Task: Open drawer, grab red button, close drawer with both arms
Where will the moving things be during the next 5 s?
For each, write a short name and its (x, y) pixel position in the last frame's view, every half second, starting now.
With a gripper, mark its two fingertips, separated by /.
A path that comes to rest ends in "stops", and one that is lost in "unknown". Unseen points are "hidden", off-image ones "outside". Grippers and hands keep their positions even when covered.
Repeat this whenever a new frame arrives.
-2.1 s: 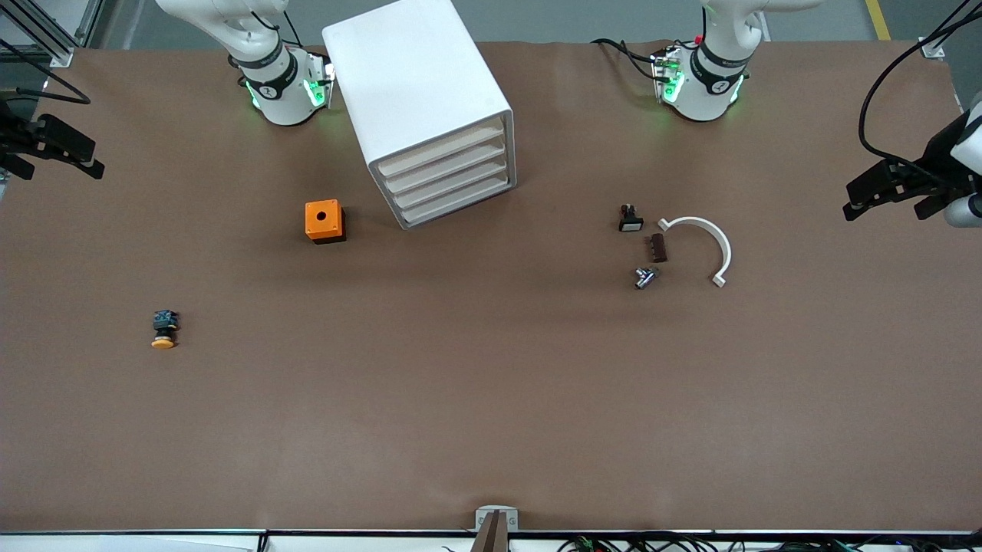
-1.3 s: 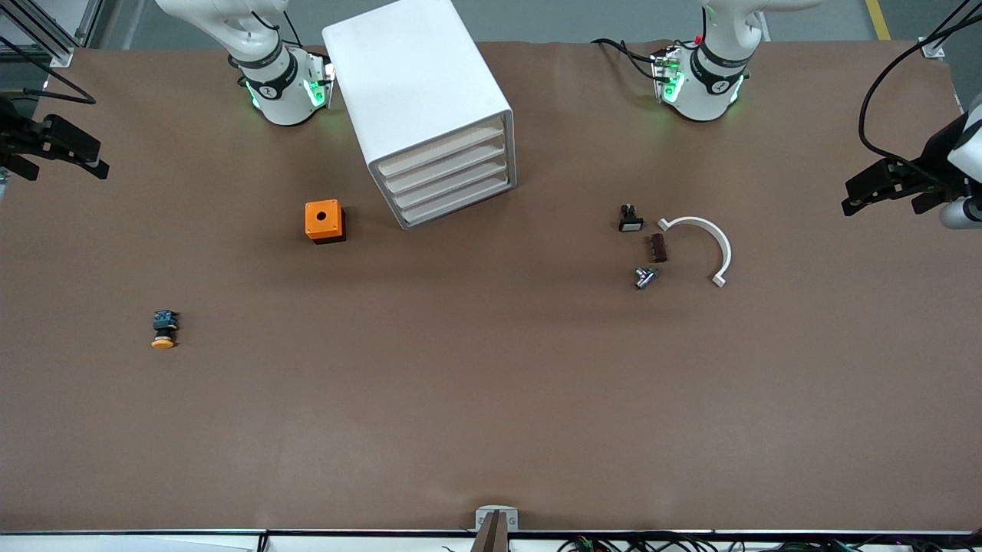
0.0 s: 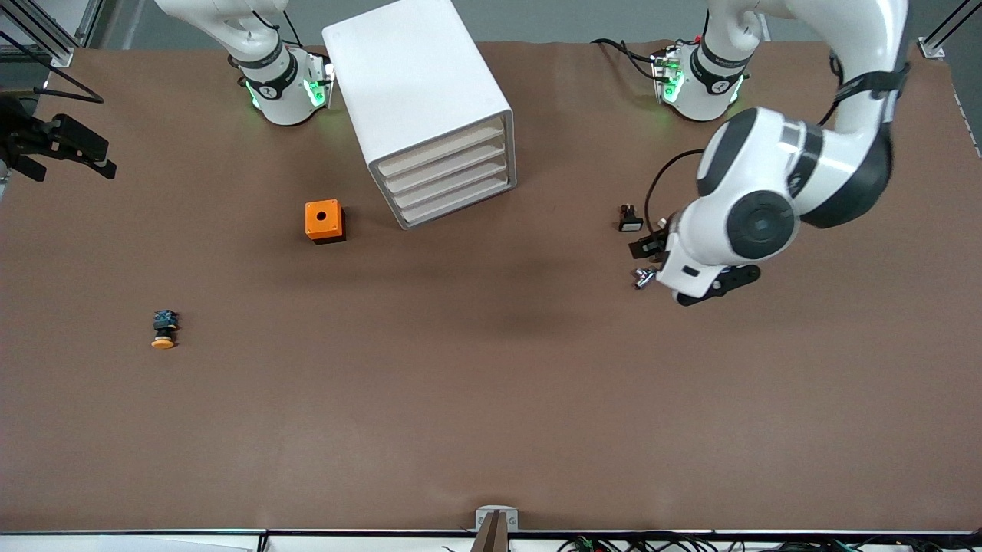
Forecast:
white drawer: (420, 109) (420, 109) (420, 109) (420, 109) (420, 109) (420, 109) (420, 109) (420, 109) (420, 109) (421, 109) (428, 128)
robot's left gripper: (643, 244)/(690, 226) (588, 246)/(626, 218) (547, 243)/(577, 208) (519, 233)/(538, 193) (507, 211)/(516, 173) (495, 189)/(497, 167) (494, 176)/(495, 157) (485, 156)/(486, 139) (480, 143)/(481, 136) (480, 143)/(481, 139) (485, 157)/(485, 153)
robot's right gripper: (48, 176)/(113, 173) (33, 175)/(99, 174) (25, 176)/(93, 175) (61, 207)/(123, 206) (83, 244)/(138, 245) (88, 241)/(143, 248) (112, 236)/(162, 251) (146, 230)/(193, 253) (185, 224)/(229, 251) (227, 221)/(269, 252) (297, 215)/(334, 249)

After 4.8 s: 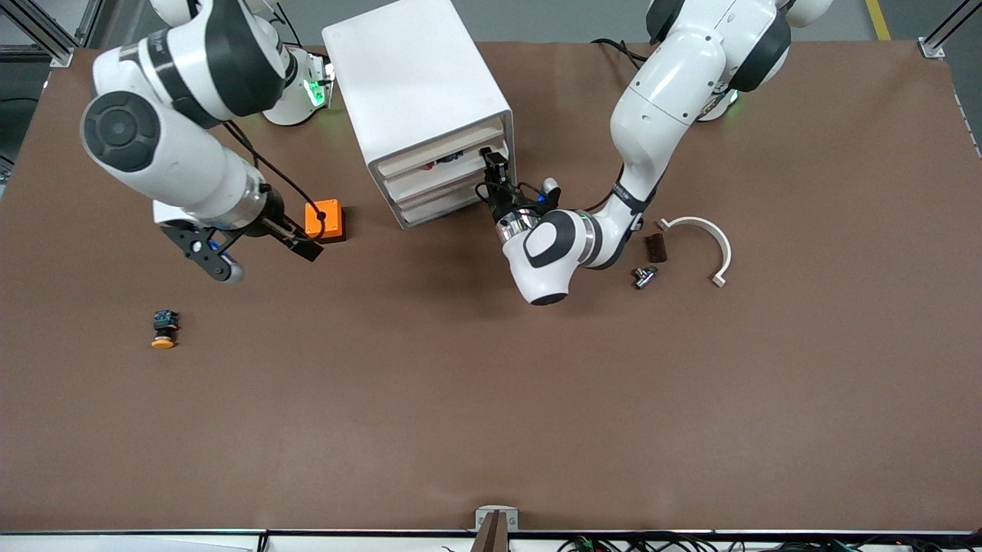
white drawer: (425, 121) (434, 143) (444, 165) (453, 184) stops
red push button: (443, 153) (451, 170) (461, 188) (469, 205) (469, 209) (469, 209) (469, 209) (469, 209) (452, 221) (367, 266) (288, 303)
robot's left gripper: (483, 151)/(483, 147) (490, 169)/(490, 166) (504, 192)/(504, 189) (507, 203)/(508, 200) (507, 210)/(507, 202) (505, 233)/(514, 203) (517, 256)/(537, 219) (534, 288)/(563, 252) (536, 318)/(569, 286) (520, 330)/(557, 305) (498, 302)/(535, 279)
robot's right gripper: (278, 217)/(316, 250) (335, 211)/(369, 245) (388, 205)/(417, 240) (423, 194)/(451, 227) (456, 189)/(484, 219) (458, 187)/(486, 217) (465, 185)/(492, 213) (474, 193)/(486, 206) (473, 203)/(485, 216) (396, 240)/(413, 253) (290, 278)/(310, 284)

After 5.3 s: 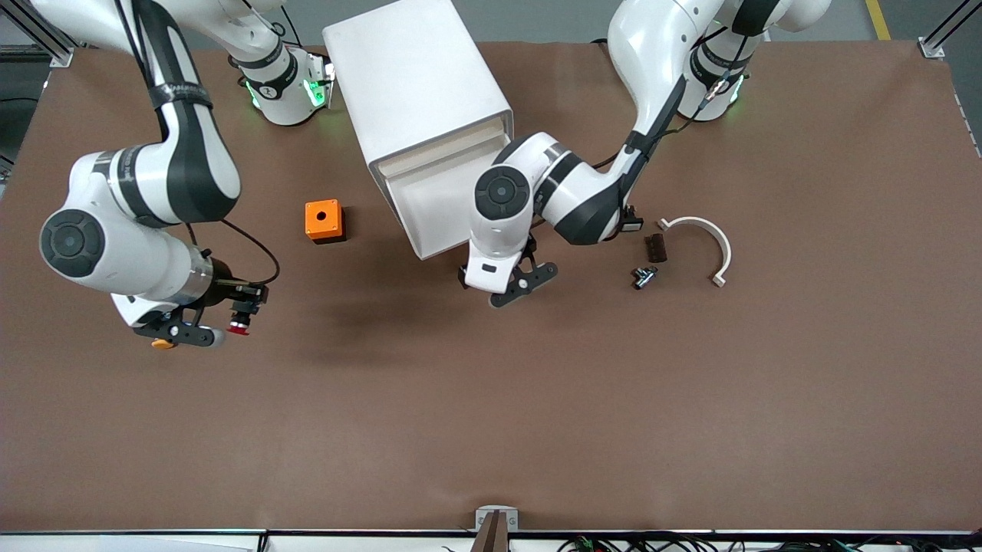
white drawer: (453, 184) (451, 181) (435, 144) (425, 120) (421, 110) stops
red push button: (241, 317) (204, 325) (199, 321) (203, 319) (205, 318) stops
robot's left gripper: (477, 282)/(515, 260) (452, 249)/(491, 232) (438, 220)/(477, 205) (430, 202)/(468, 187) (424, 192)/(461, 175) (425, 190)/(461, 172) (436, 205)/(472, 185) (486, 237)/(526, 213) (630, 214)/(682, 201) (726, 203)/(780, 201) (775, 179)/(830, 182)
robot's right gripper: (244, 293)/(265, 297) (203, 309)/(221, 309) (195, 307)/(214, 306) (201, 305)/(218, 305) (202, 304)/(219, 304) (206, 305)/(223, 305) (194, 305)/(231, 305) (186, 304)/(224, 303) (157, 280)/(199, 282) (117, 242)/(165, 243) (96, 234)/(148, 234)

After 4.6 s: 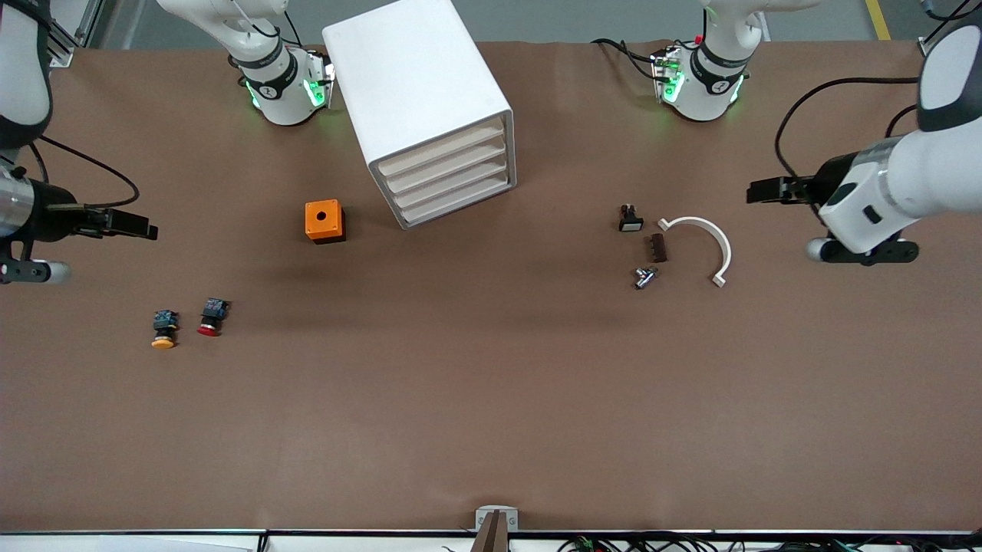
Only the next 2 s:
robot's left gripper: (749, 197)/(803, 197) (780, 175)/(835, 181) (812, 168)/(868, 176) (814, 170)/(875, 171) (825, 174)/(887, 174)
robot's right gripper: (105, 233)/(155, 234) (89, 236)/(143, 236) (79, 241)/(135, 241) (57, 232)/(117, 233) (33, 213)/(96, 215)

